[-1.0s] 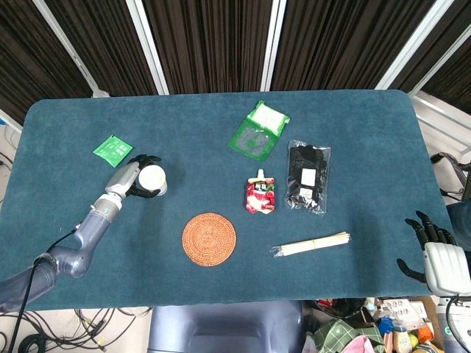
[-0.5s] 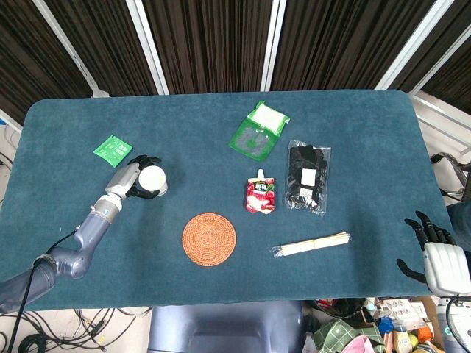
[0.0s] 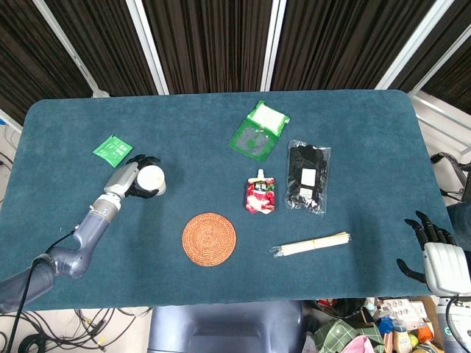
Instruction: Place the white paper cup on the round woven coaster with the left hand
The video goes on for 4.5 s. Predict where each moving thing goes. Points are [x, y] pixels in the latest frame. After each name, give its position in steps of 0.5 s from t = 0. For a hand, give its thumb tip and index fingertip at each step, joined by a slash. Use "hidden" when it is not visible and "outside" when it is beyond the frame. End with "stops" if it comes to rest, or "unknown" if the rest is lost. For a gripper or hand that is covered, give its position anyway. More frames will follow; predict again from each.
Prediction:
white paper cup: [152, 179] [152, 180] [155, 182] [182, 223] [200, 236] [207, 232] stops
left robot hand: [158, 191]/[160, 160] [158, 191]/[161, 162] [161, 195]/[166, 163] [184, 238]/[197, 206] [202, 252]/[216, 220] [210, 247]/[223, 216] [200, 247]/[216, 204] [153, 239]/[168, 188] [90, 240]/[91, 184] [68, 254]/[57, 199]

